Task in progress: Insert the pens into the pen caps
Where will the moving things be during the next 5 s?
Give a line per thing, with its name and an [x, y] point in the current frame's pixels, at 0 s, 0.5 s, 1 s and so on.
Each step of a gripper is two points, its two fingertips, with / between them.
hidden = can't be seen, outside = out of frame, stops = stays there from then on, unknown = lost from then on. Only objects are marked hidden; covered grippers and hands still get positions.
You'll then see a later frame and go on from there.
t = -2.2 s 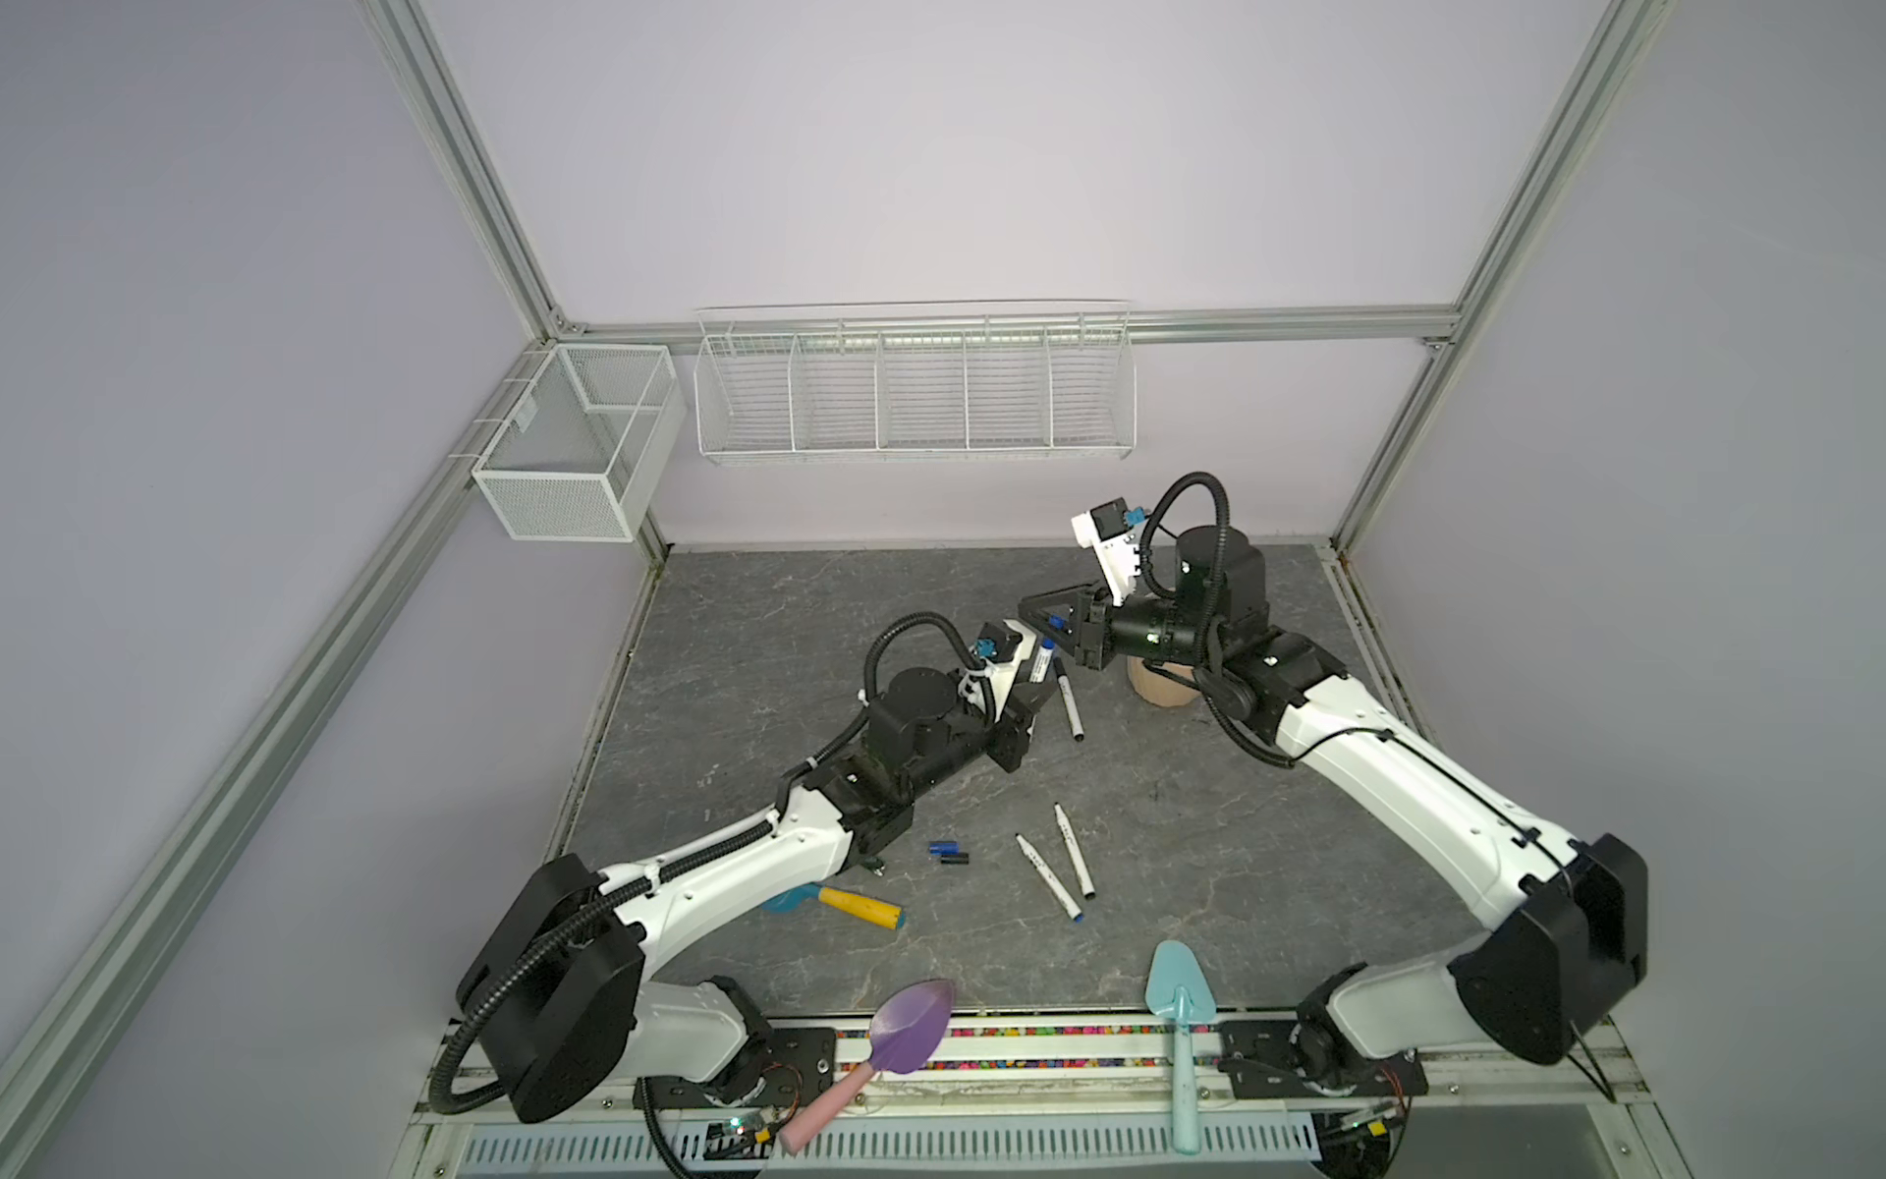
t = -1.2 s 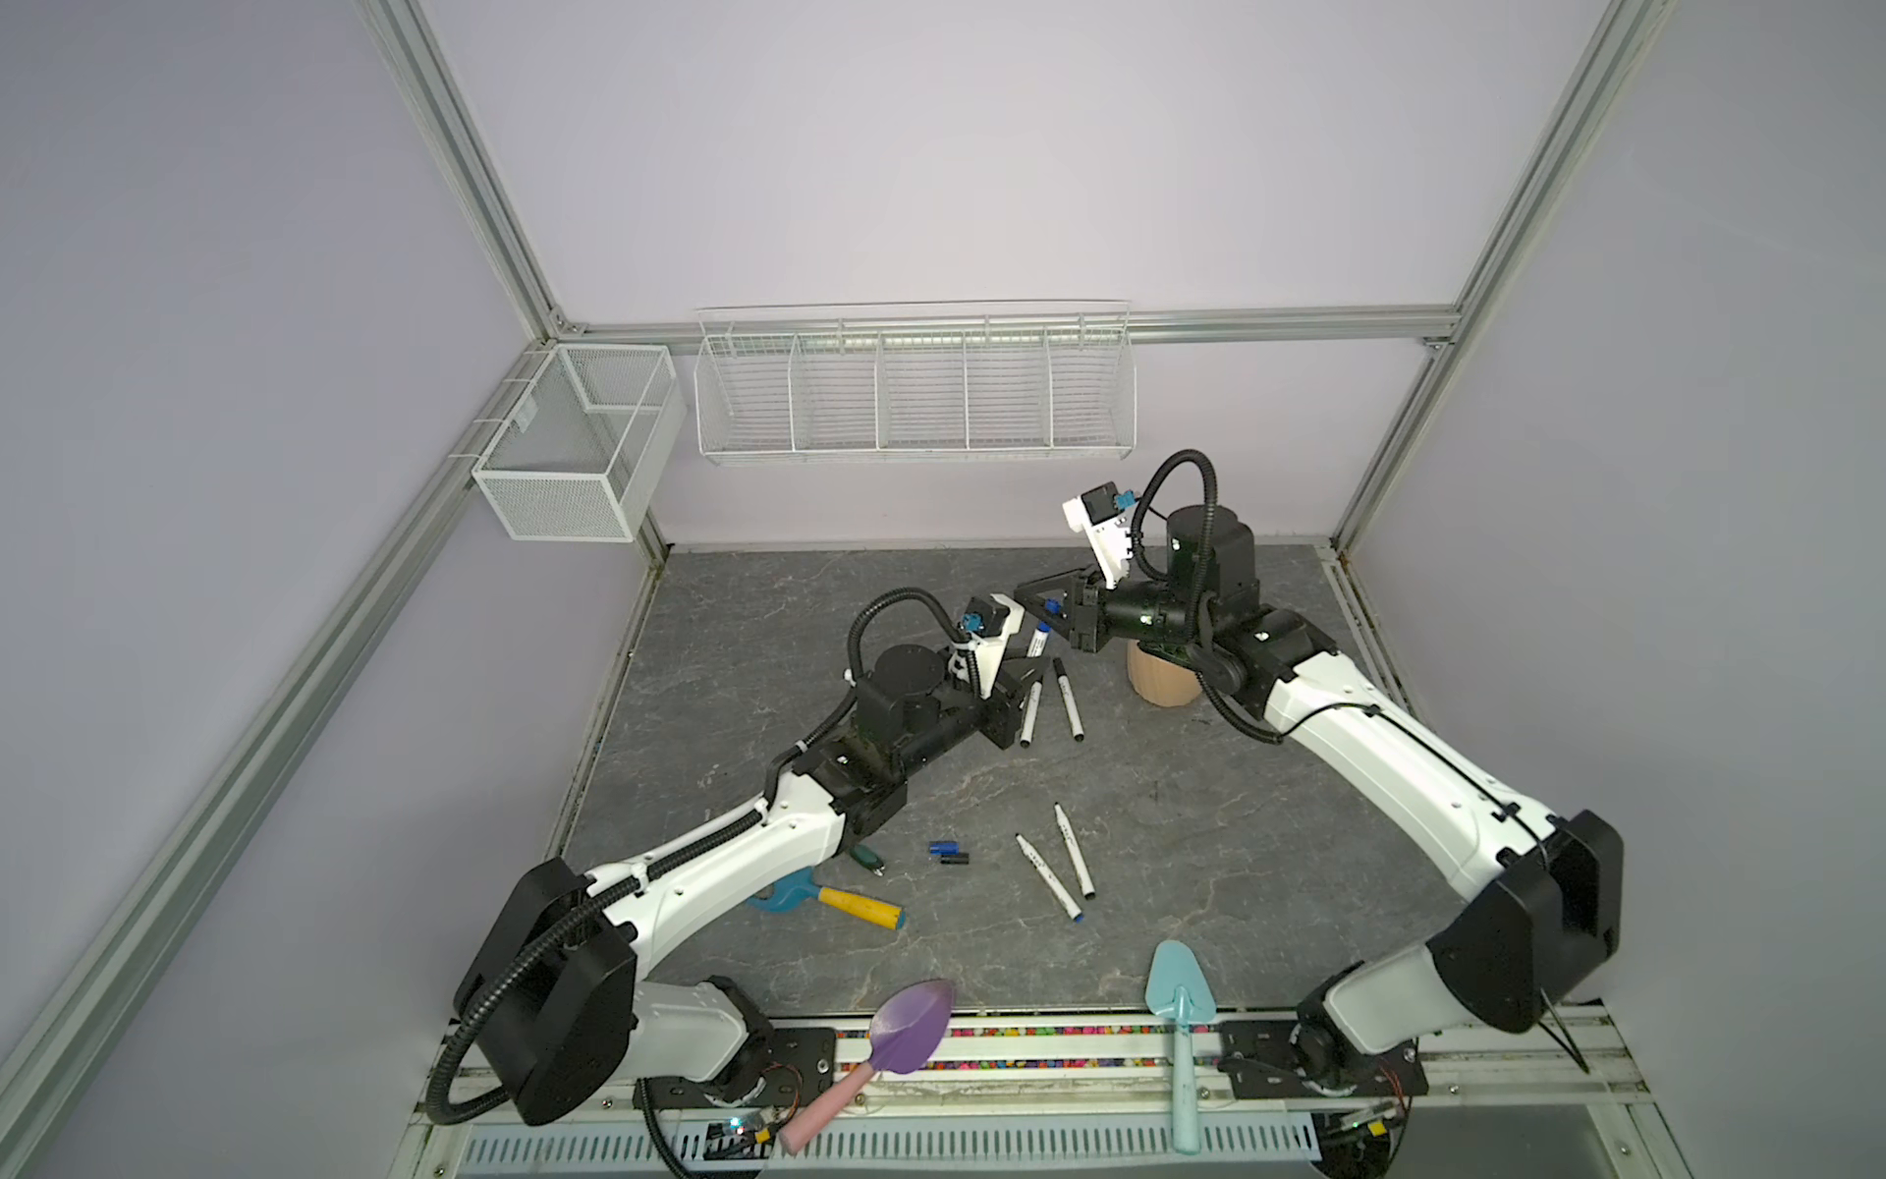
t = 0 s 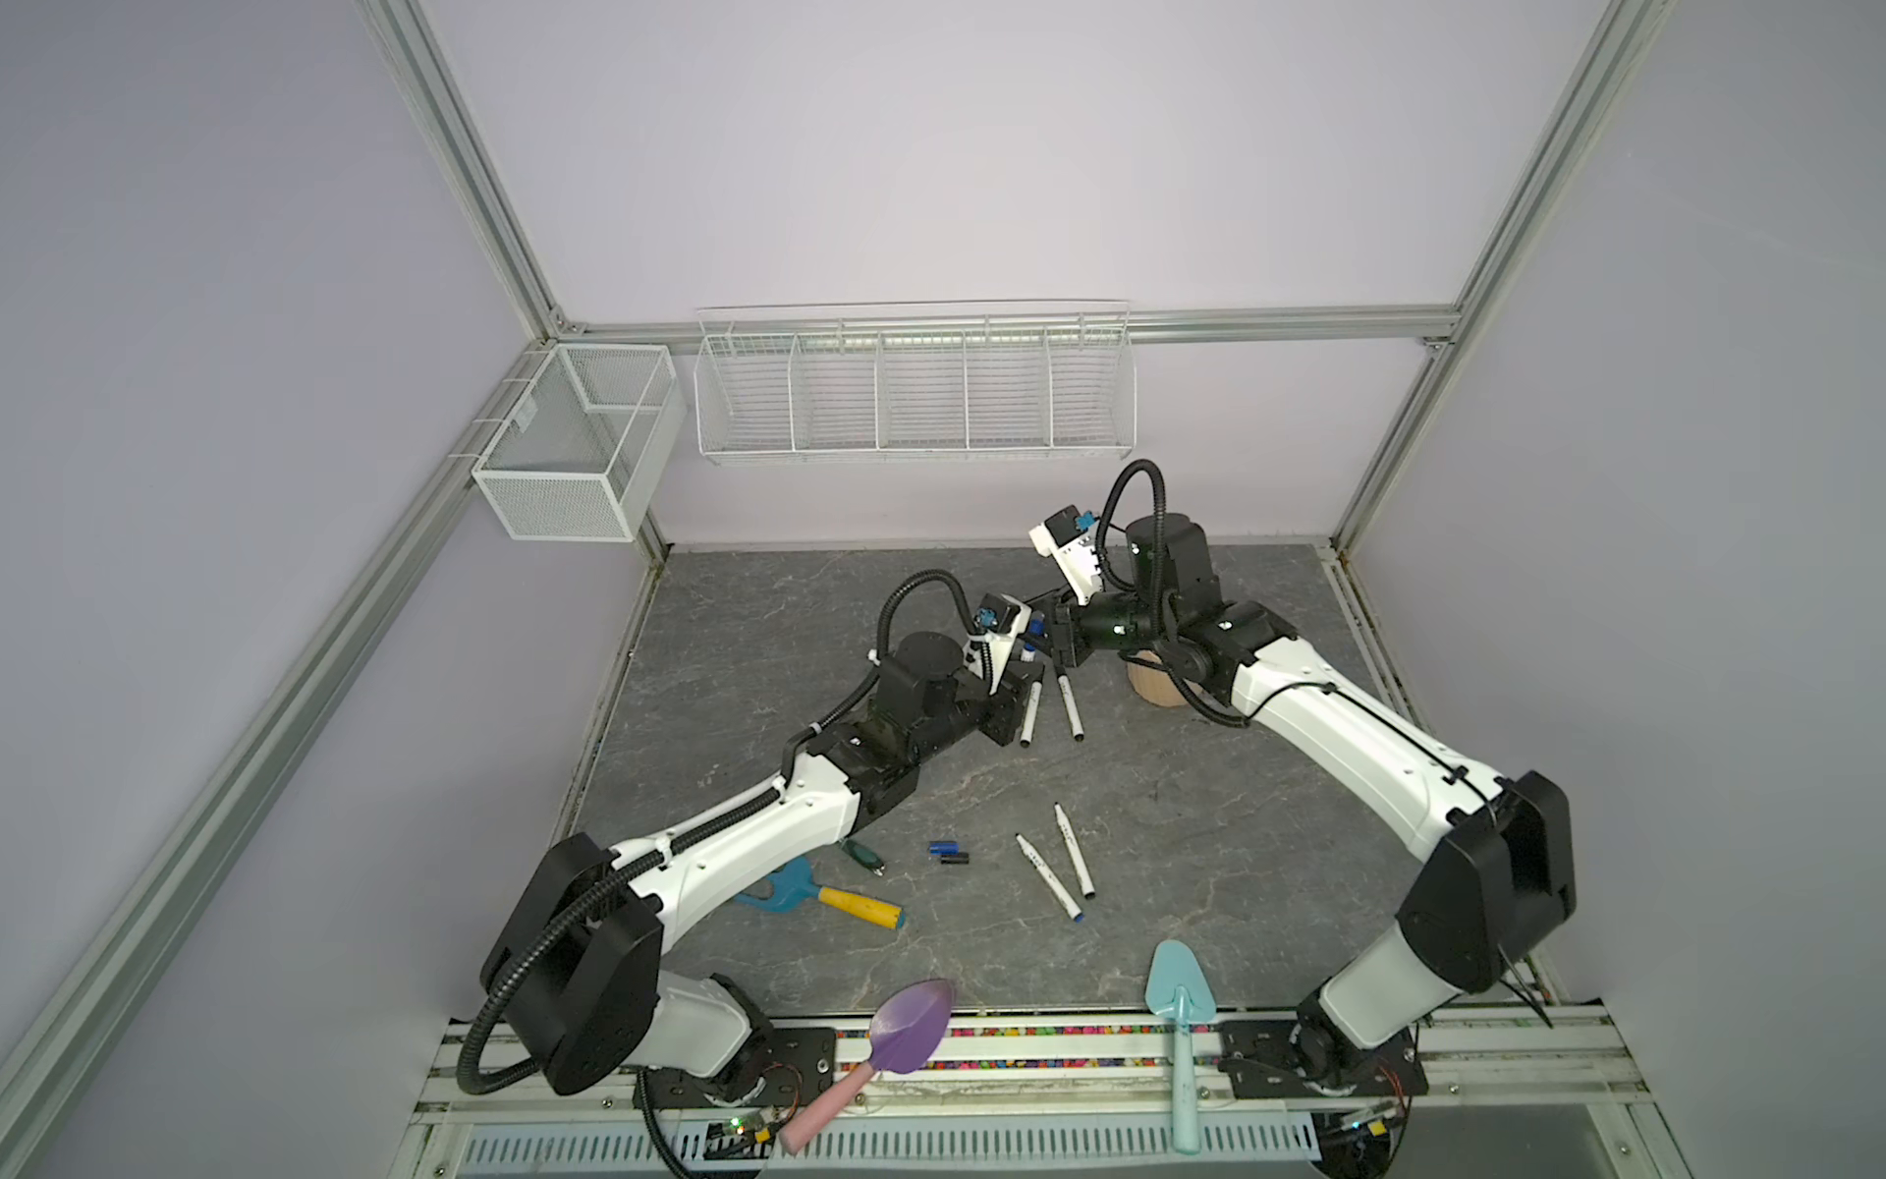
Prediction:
white marker with blue tip: [1023, 666] [1023, 687] [1021, 706] [1005, 711] [983, 705] [991, 714] [1000, 722] [1008, 726] stops
blue pen cap: [1037, 622] [1039, 631] [1039, 642] [1020, 653] [986, 659] [994, 666] [1005, 674] [1014, 679] stops
left gripper: [1017, 657]/[1034, 666] [1018, 666]/[1036, 675] [1019, 676]/[1036, 685] [1003, 685]/[1022, 693] [978, 690]/[998, 696] [985, 698]/[1005, 704] [994, 703]/[1011, 711] [1002, 705]/[1017, 714] [1005, 696]/[1020, 704] stops
right gripper: [1025, 607]/[1031, 625] [1017, 614]/[1024, 630] [1009, 627]/[1018, 642] [1024, 632]/[1033, 645] [1067, 617]/[1075, 627] [1072, 638]/[1077, 651] [1069, 657]/[1073, 671] [1060, 680]/[1063, 696] [1030, 716]/[1034, 733] stops

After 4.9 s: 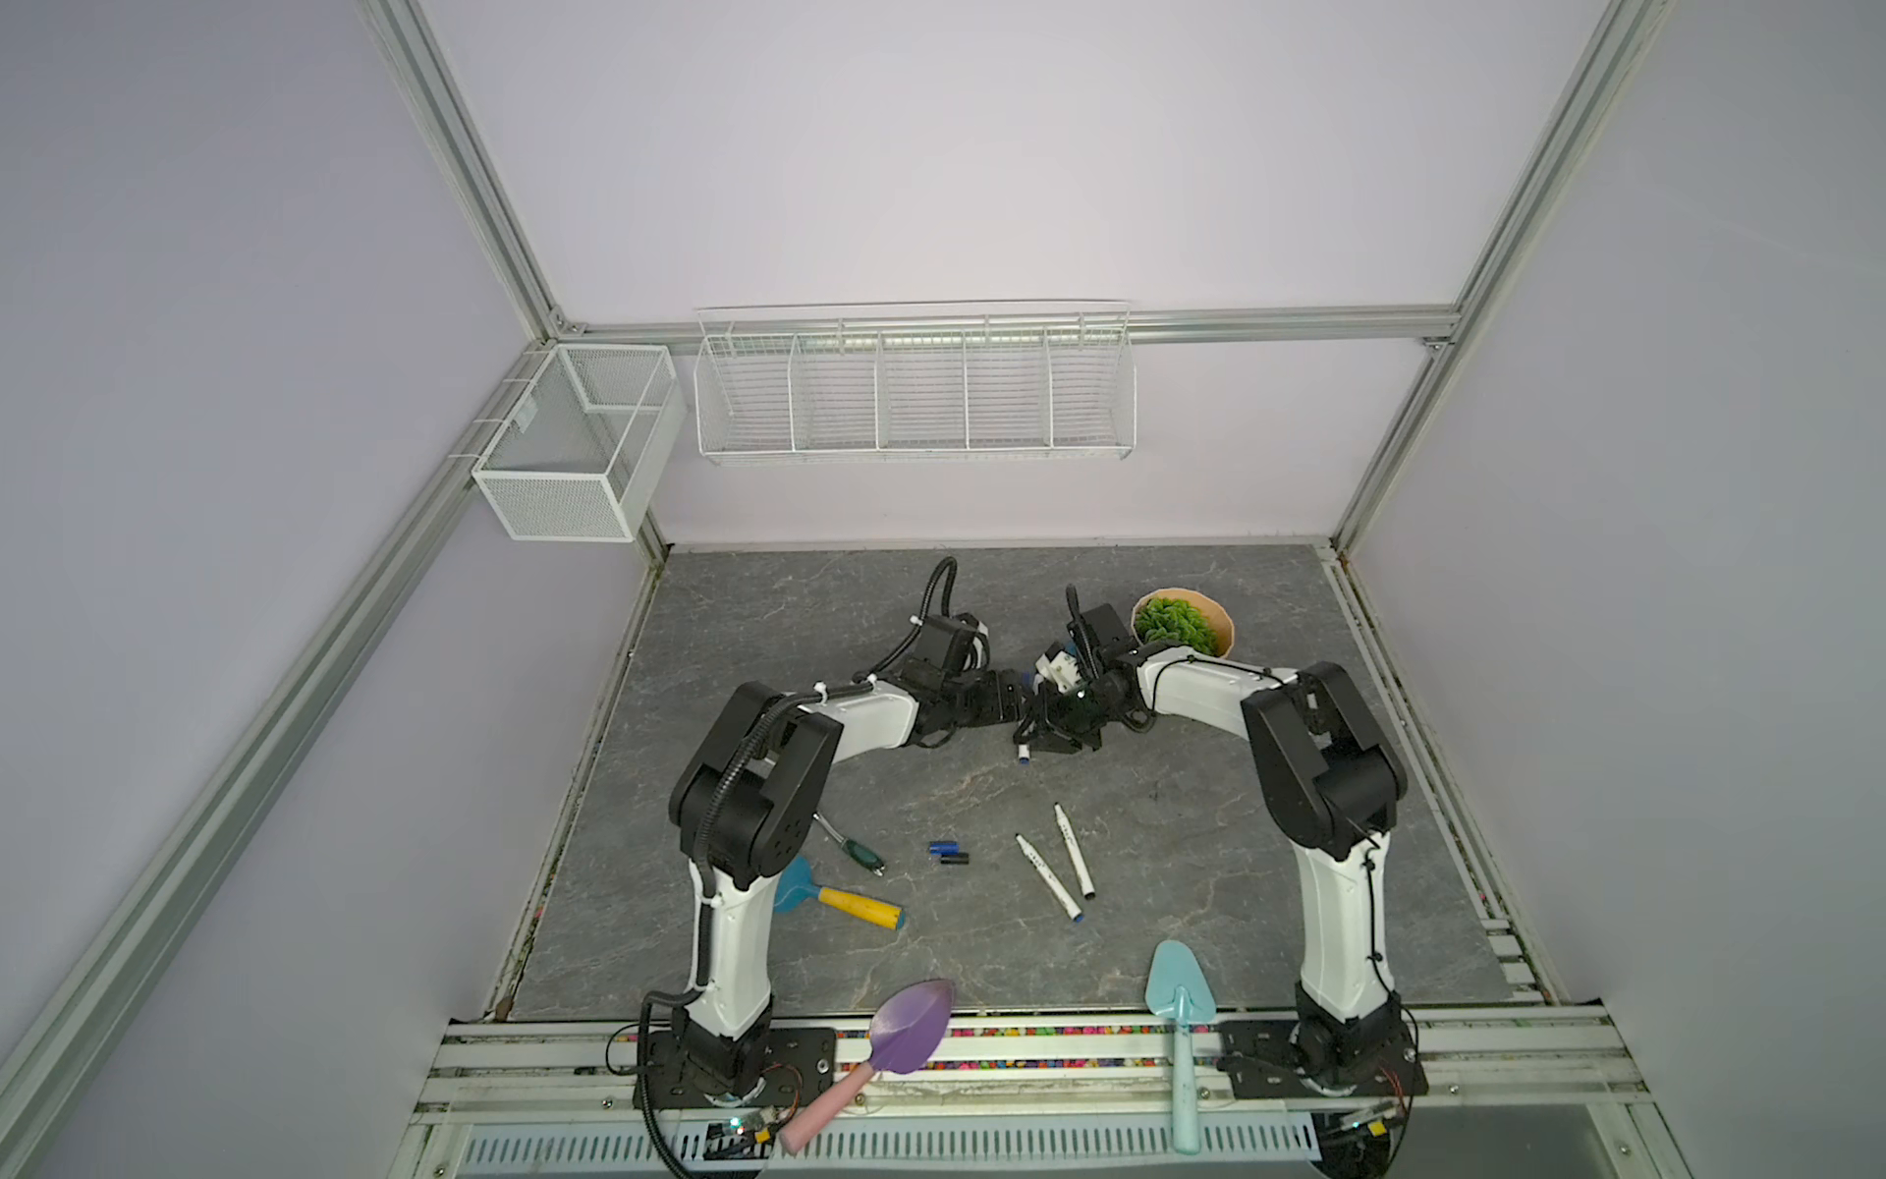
white marker with blue tip: [1023, 722] [1003, 732] [944, 742] [910, 749] [950, 751] [1003, 752] [1030, 752] [1034, 752] [1034, 752] [1034, 752] hidden
white marker with black tip: [1073, 849] [1073, 849] [1073, 849] [1073, 849] [1073, 849] [1073, 849] [1078, 851] [1066, 785] [1040, 715] [1027, 710] [896, 696]
left gripper: [1017, 696]/[1031, 707] [1012, 693]/[1024, 715] [977, 696]/[989, 720] [936, 703]/[948, 730] [977, 697]/[988, 724] [980, 680]/[994, 710] [942, 701]/[957, 740] [972, 732]/[973, 771] [1035, 738]/[1022, 772] [1034, 715]/[1031, 743] [899, 706]/[916, 706]
right gripper: [1023, 728]/[1028, 743] [1020, 730]/[1033, 748] [1031, 717]/[1042, 734] [1047, 702]/[1056, 716] [1051, 702]/[1060, 716] [1064, 758]/[1077, 771] [1064, 816]/[1081, 816] [1050, 760]/[1065, 763] [1030, 690]/[1040, 703] [1023, 684]/[1032, 699] [985, 811]/[1001, 821]

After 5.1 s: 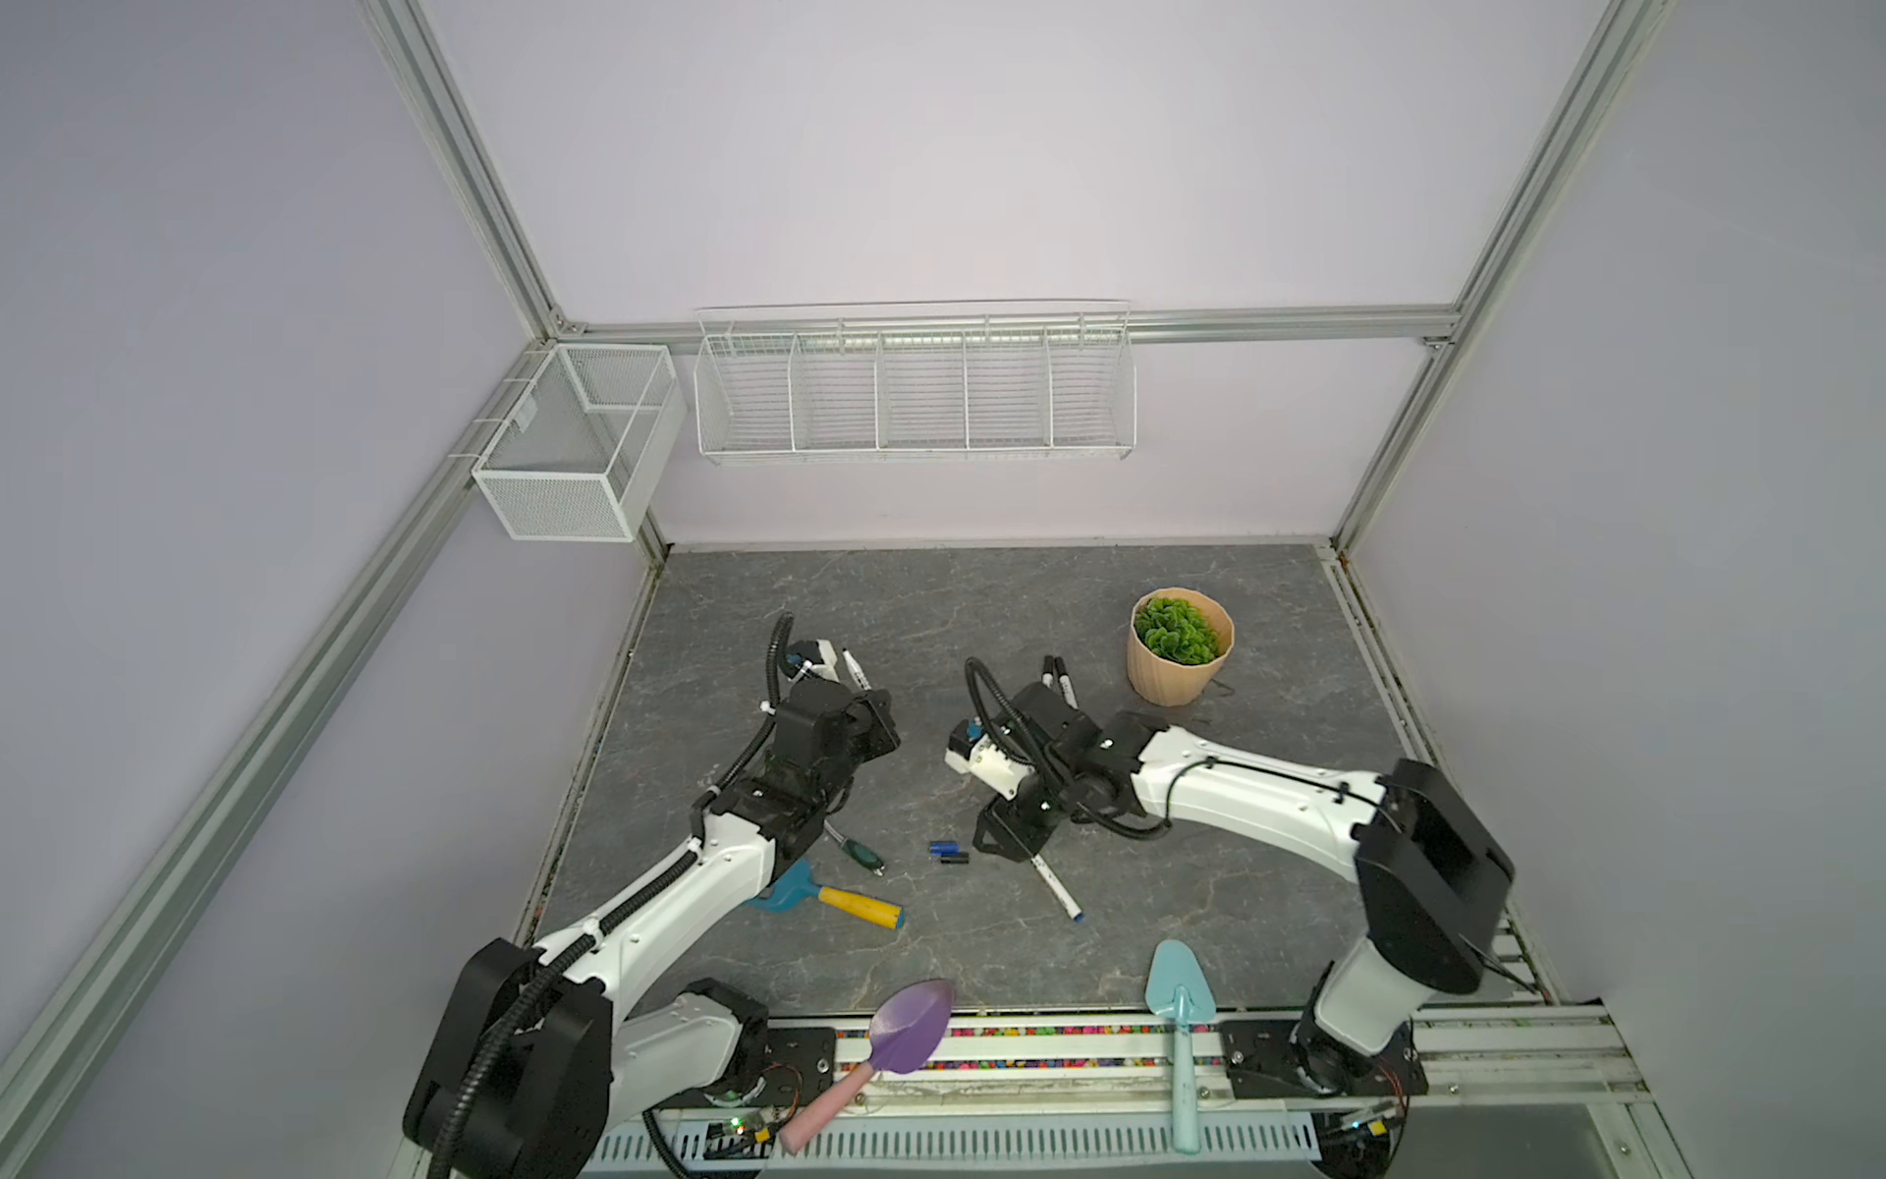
white marker with black tip: [863, 693] [846, 690] [843, 692] [843, 693] [826, 697] [826, 700] [835, 704] [851, 704] [923, 730] [982, 746] [908, 716]
blue pen cap: [943, 843] [943, 843] [941, 850] [940, 842] hidden hidden [940, 840] [949, 857] [964, 877] [978, 895] [993, 913]
left gripper: [866, 704]/[887, 699] [849, 707]/[870, 699] [846, 707]/[866, 699] [846, 707]/[866, 701] [829, 712]/[850, 704] [829, 714]/[849, 705] [838, 716]/[859, 707] [852, 716]/[872, 710] [920, 737]/[941, 739] [982, 752]/[1000, 760] [906, 726]/[926, 723]
right gripper: [975, 843]/[993, 852] [948, 858]/[968, 864] [950, 858]/[971, 864] [952, 862]/[975, 871] [928, 859]/[954, 870] [937, 847]/[960, 856] [967, 826]/[988, 838] [975, 818]/[993, 829] [1011, 722]/[1021, 737] [1001, 675]/[1010, 690] [1008, 848]/[1026, 858]

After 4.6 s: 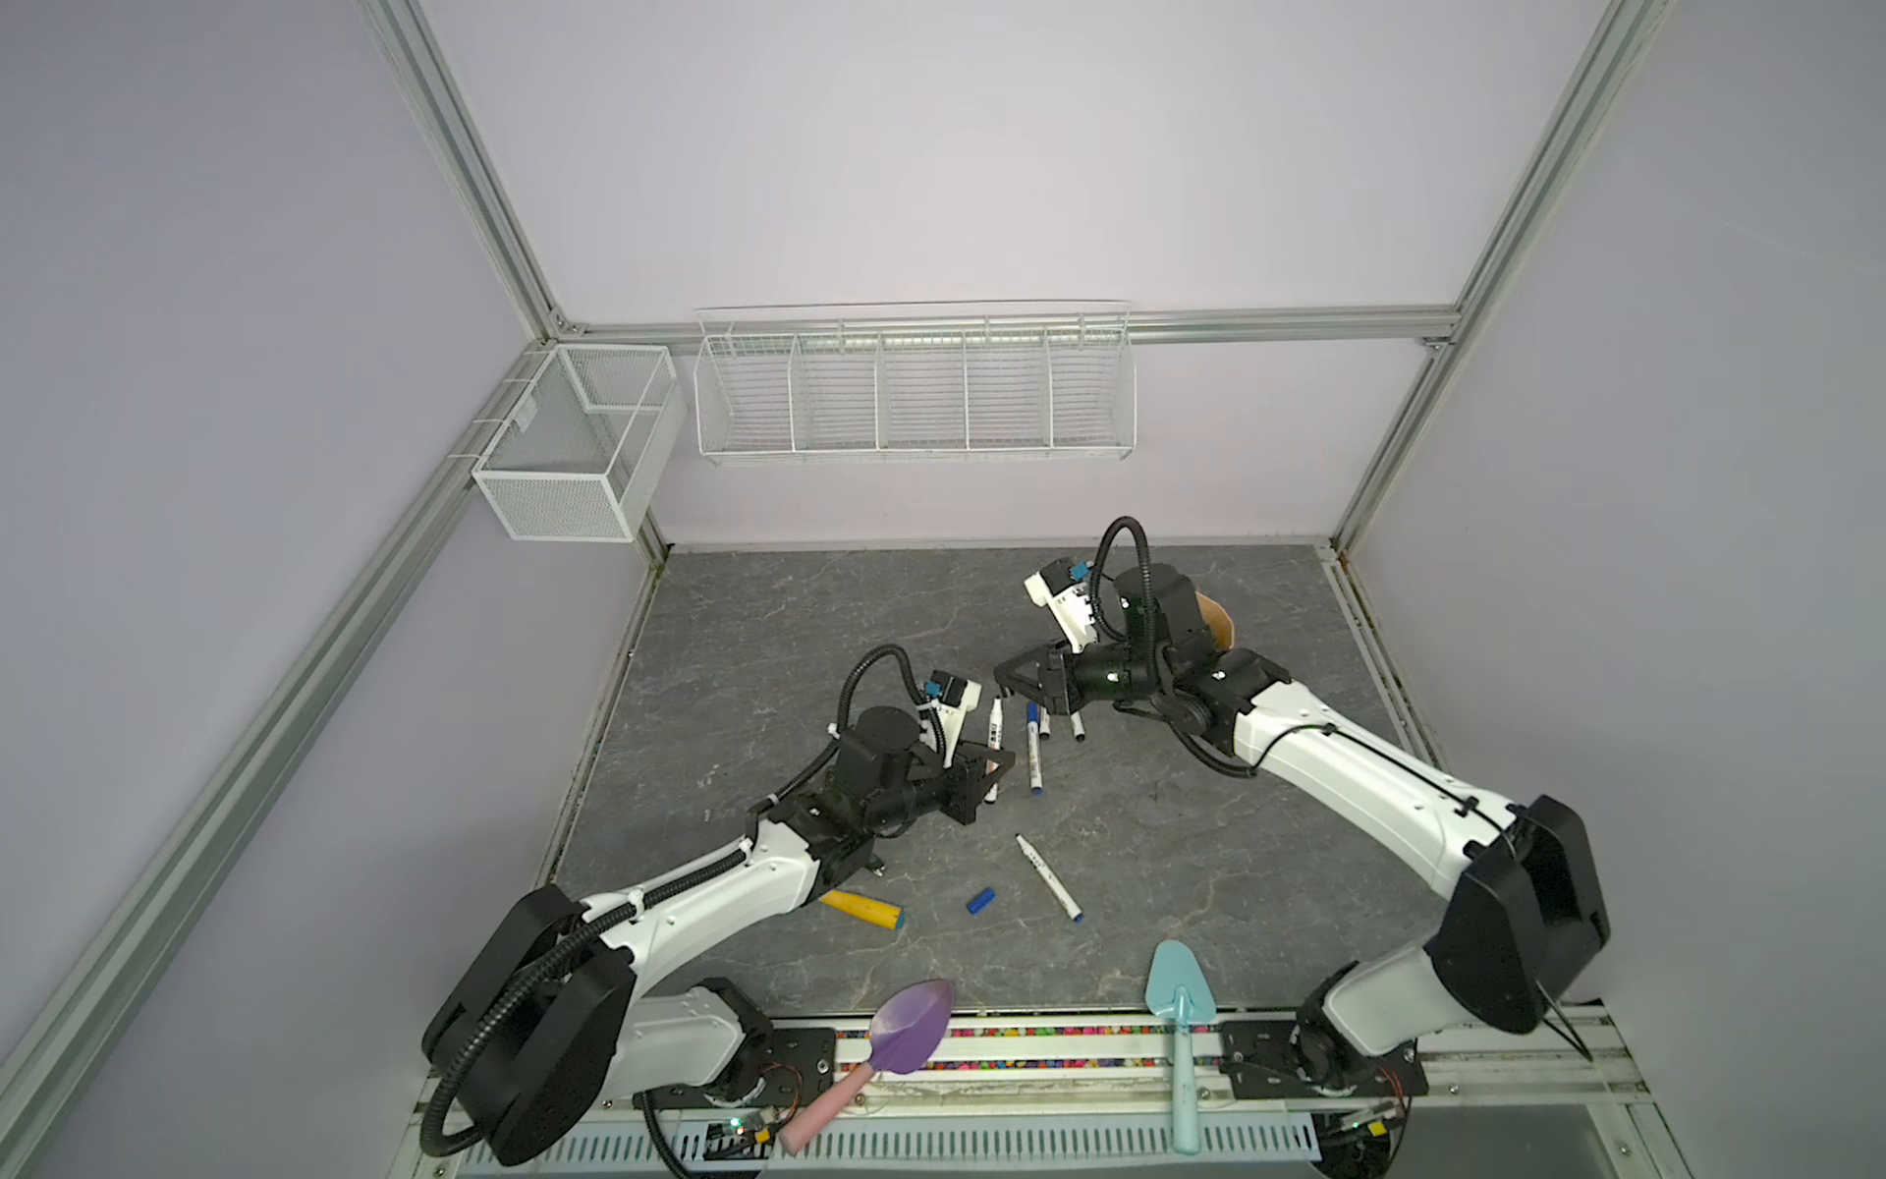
white marker with black tip: [993, 749] [887, 707] [855, 702] [843, 711] [832, 720] [819, 732] [808, 744] [806, 748] [829, 752] [905, 747] [998, 740]
blue pen cap: [981, 899] [996, 917] [1011, 934] [1006, 920] [1002, 905] [999, 896] hidden hidden [1013, 822] stops
left gripper: [993, 755]/[1011, 763] [884, 719]/[905, 713] [852, 713]/[872, 704] [840, 721]/[861, 712] [829, 729]/[850, 720] [817, 740]/[839, 731] [808, 751]/[832, 742] [806, 757]/[829, 748] [826, 760]/[850, 753] [899, 757]/[921, 753] [992, 751]/[1013, 752]
right gripper: [996, 669]/[1005, 684] [1011, 893]/[1031, 902] [1020, 931]/[1043, 940] [1016, 919]/[1039, 927] [1013, 906]/[1034, 913] [986, 899]/[1007, 905] [945, 882]/[966, 890] [954, 842]/[975, 852] [977, 779]/[994, 792] [990, 702]/[1002, 717] [1013, 667]/[1024, 681]

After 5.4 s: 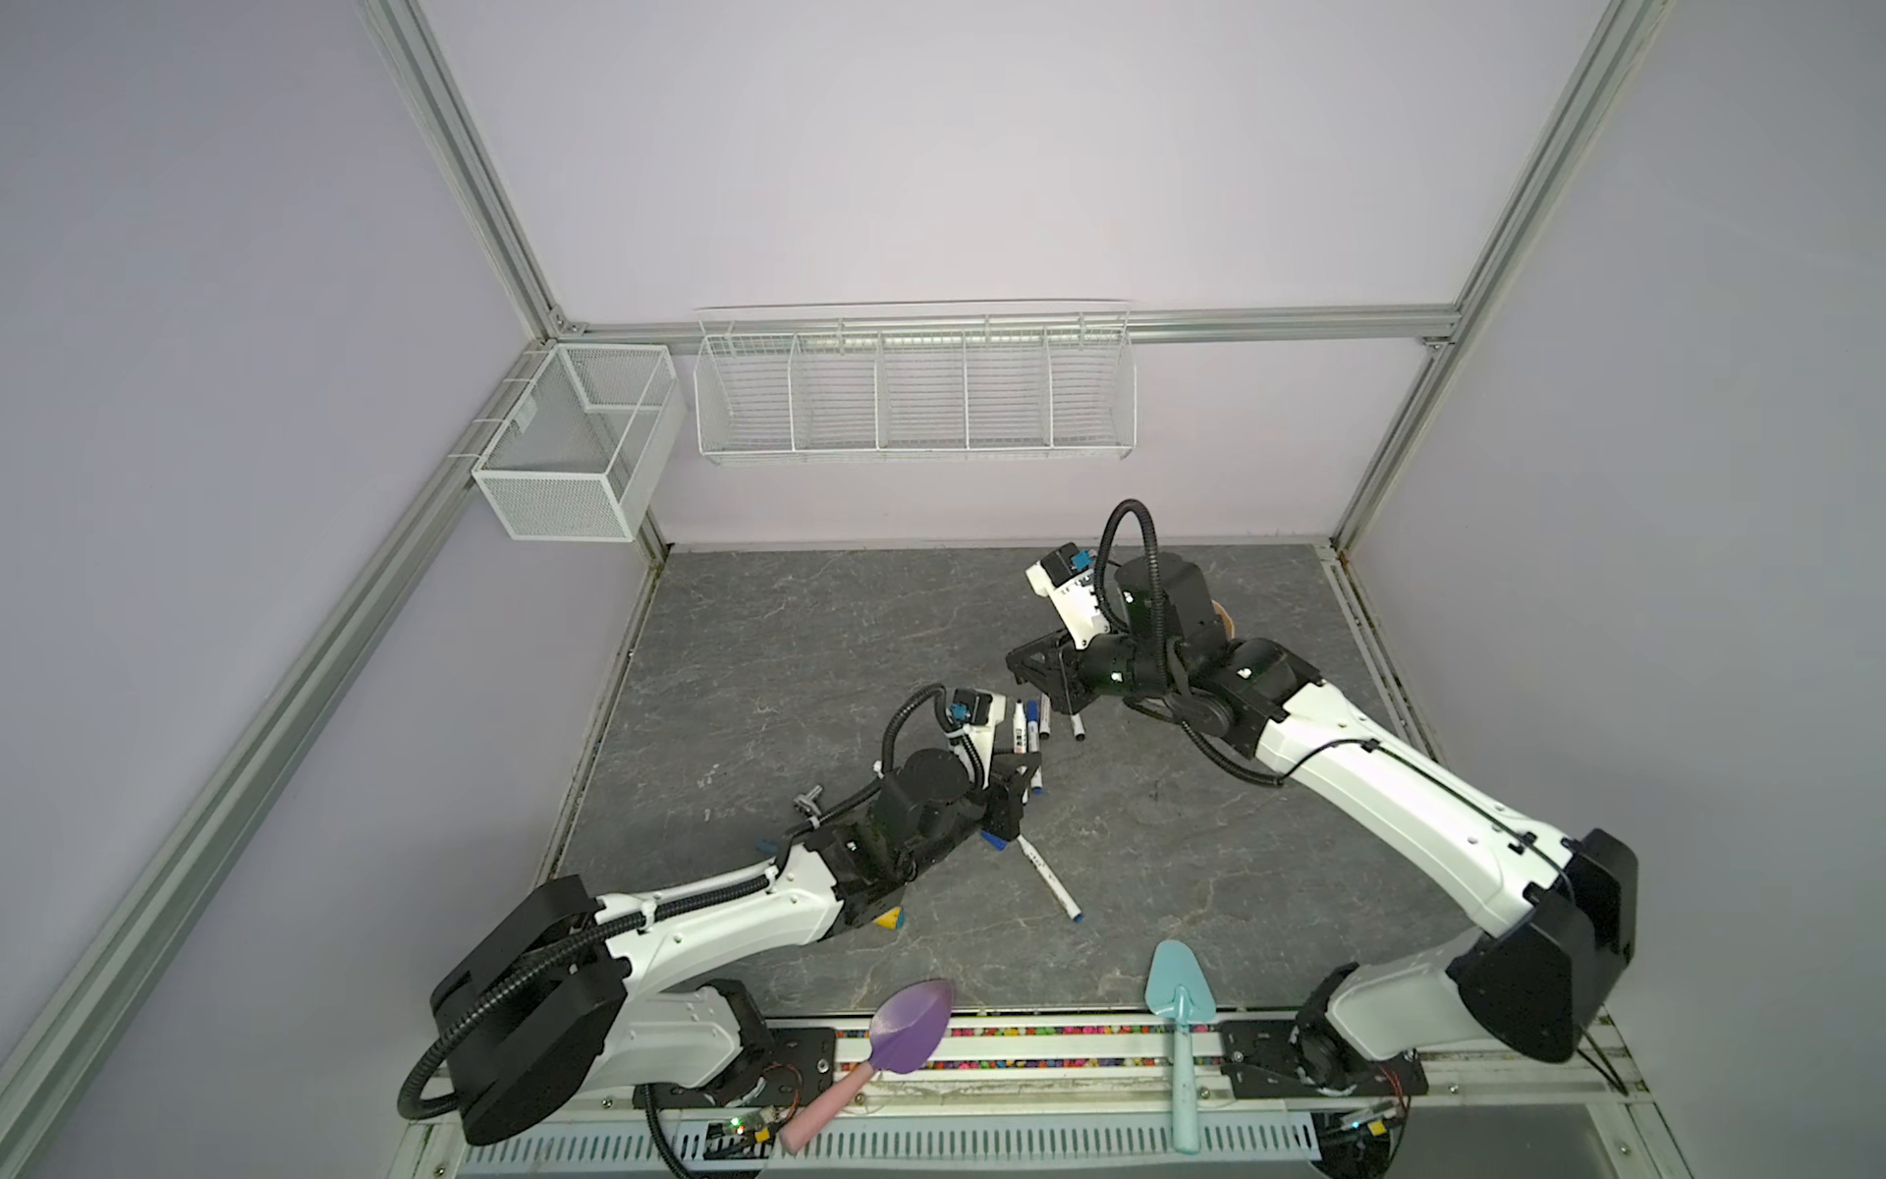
blue pen cap: [990, 840] [975, 861] [955, 884] [934, 923] [916, 976] stops
right gripper: [1008, 657]/[1017, 672] [1008, 672]/[1017, 684] [1005, 675]/[1017, 690] [1014, 684]/[1023, 696] [1023, 702]/[1031, 716] [1017, 713]/[1025, 728] [1007, 719]/[1015, 734] [995, 707]/[1003, 721] stops

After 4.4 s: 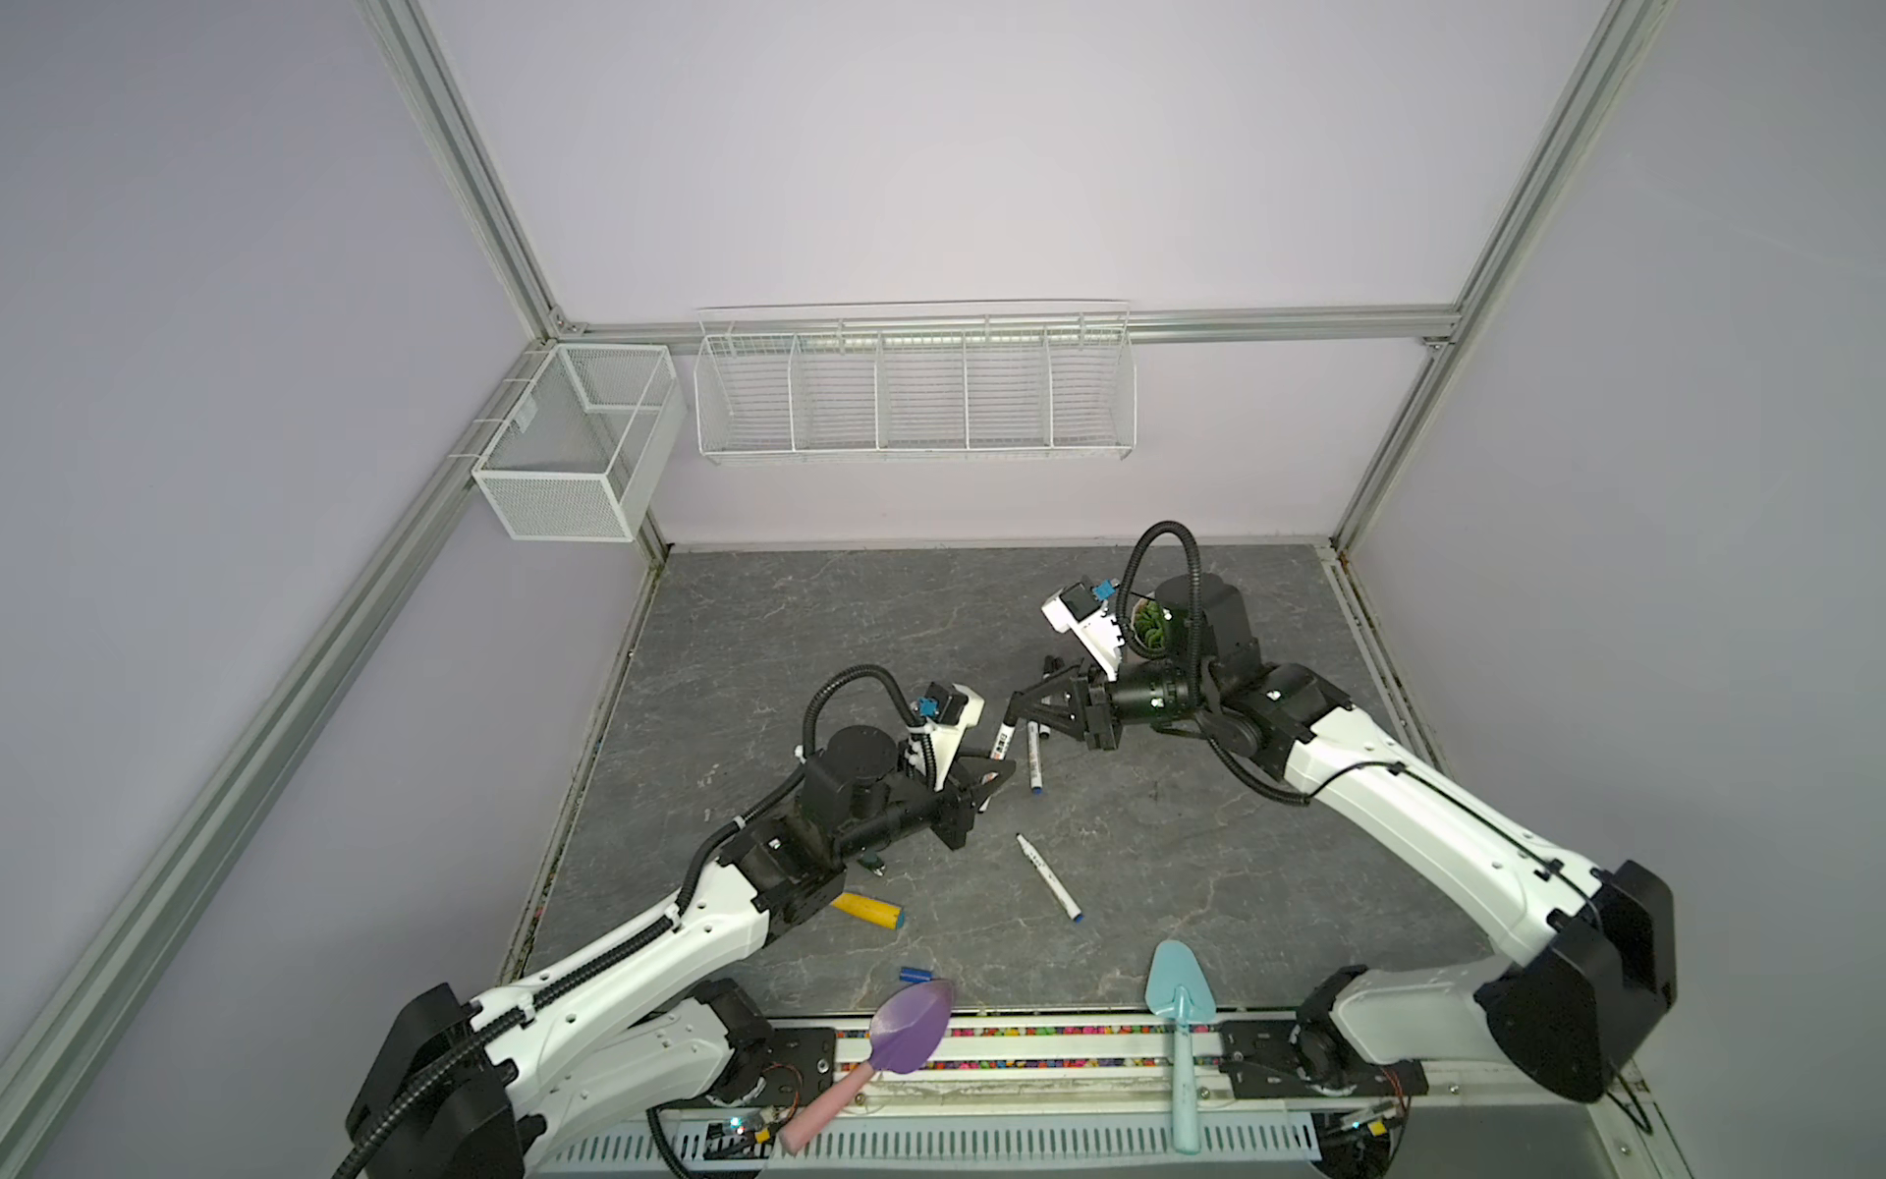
white marker with black tip: [993, 763] [989, 765] [985, 766] [1001, 766] [1038, 743] [1062, 736] [1083, 735] [1104, 734] [1117, 734] stops
black pen cap: [1014, 710] [1006, 713] [998, 716] [1015, 707] [1046, 690] hidden hidden hidden hidden [1108, 696] [1108, 696]
left gripper: [987, 766]/[1011, 772] [983, 768]/[1007, 772] [979, 769]/[1003, 772] [1000, 762]/[1016, 772] [1035, 742]/[1048, 753] [1003, 738]/[1019, 744] [947, 740]/[970, 738] [892, 742]/[920, 732] [852, 747]/[880, 740] [779, 755]/[816, 768] [754, 769]/[816, 790]
right gripper: [1008, 699]/[1017, 713] [1001, 701]/[1010, 716] [995, 704]/[1003, 719] [1010, 697]/[1018, 712] [1037, 700]/[1046, 715] [1053, 704]/[1067, 715] [1068, 708]/[1087, 714] [1082, 712]/[1107, 713] [1056, 759]/[1084, 756] [923, 940]/[950, 946] [898, 981]/[928, 986]

